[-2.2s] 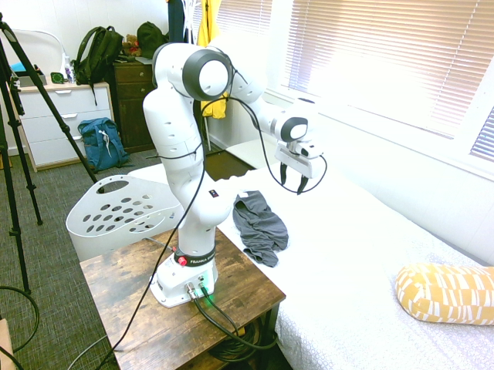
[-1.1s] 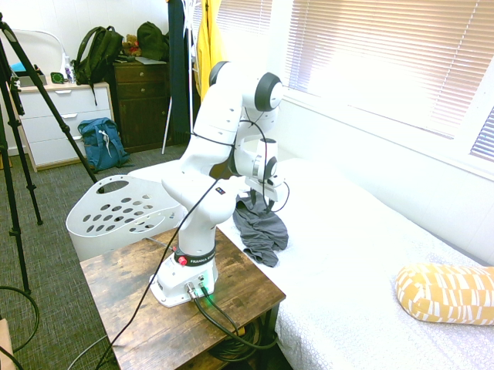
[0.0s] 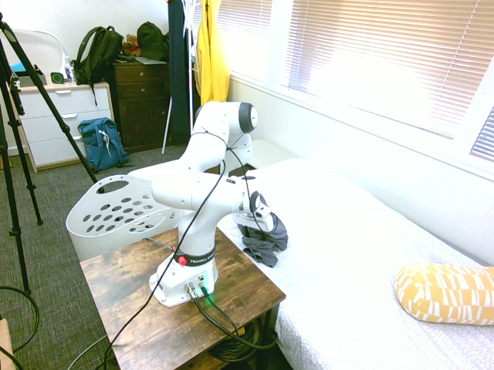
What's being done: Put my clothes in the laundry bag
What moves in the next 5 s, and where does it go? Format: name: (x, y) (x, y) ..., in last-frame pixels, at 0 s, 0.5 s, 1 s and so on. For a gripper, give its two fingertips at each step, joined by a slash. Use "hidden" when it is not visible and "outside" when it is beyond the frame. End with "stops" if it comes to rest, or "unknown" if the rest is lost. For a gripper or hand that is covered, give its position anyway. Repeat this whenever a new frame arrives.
grey garment: (260, 227) (260, 228) (259, 228) (257, 227) (231, 204) (204, 181) (178, 169) (151, 186) (124, 203) (128, 222) (147, 237)
robot gripper: (247, 237)/(262, 242) (246, 237)/(258, 241) (246, 237)/(253, 239) (244, 234)/(248, 235) (216, 186)/(220, 188) (188, 139)/(192, 140) (160, 111)/(164, 112) (129, 133)/(134, 134) (99, 156)/(105, 156) (97, 163)/(105, 165) (124, 163)/(138, 166)

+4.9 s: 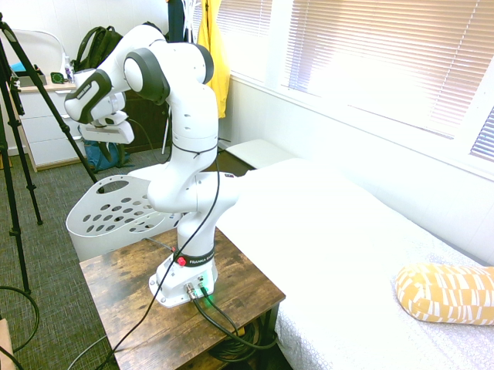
grey garment: (147, 237) (147, 237) (147, 237) (147, 237) (147, 237) (147, 237) (147, 237) (147, 237) (152, 230) (138, 222) hidden
robot gripper: (108, 161)/(121, 165) (166, 169)/(182, 171) (186, 185)/(202, 189) (187, 202)/(202, 207) (188, 214)/(201, 221) (190, 214)/(201, 221) (193, 217)/(197, 219) (194, 216)/(197, 217) (190, 193)/(193, 194) (140, 177)/(143, 178) (141, 178)/(146, 183)

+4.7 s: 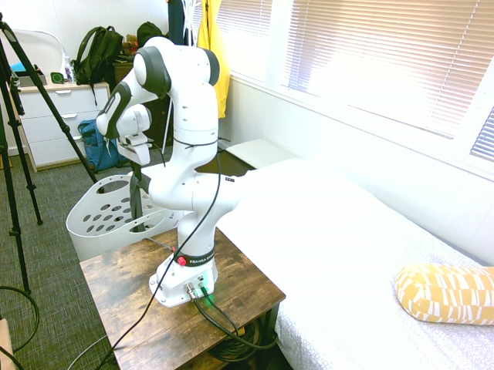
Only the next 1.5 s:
robot gripper: (138, 179)/(141, 180) (143, 178)/(149, 184) (186, 168)/(195, 176) (255, 190)/(266, 197)

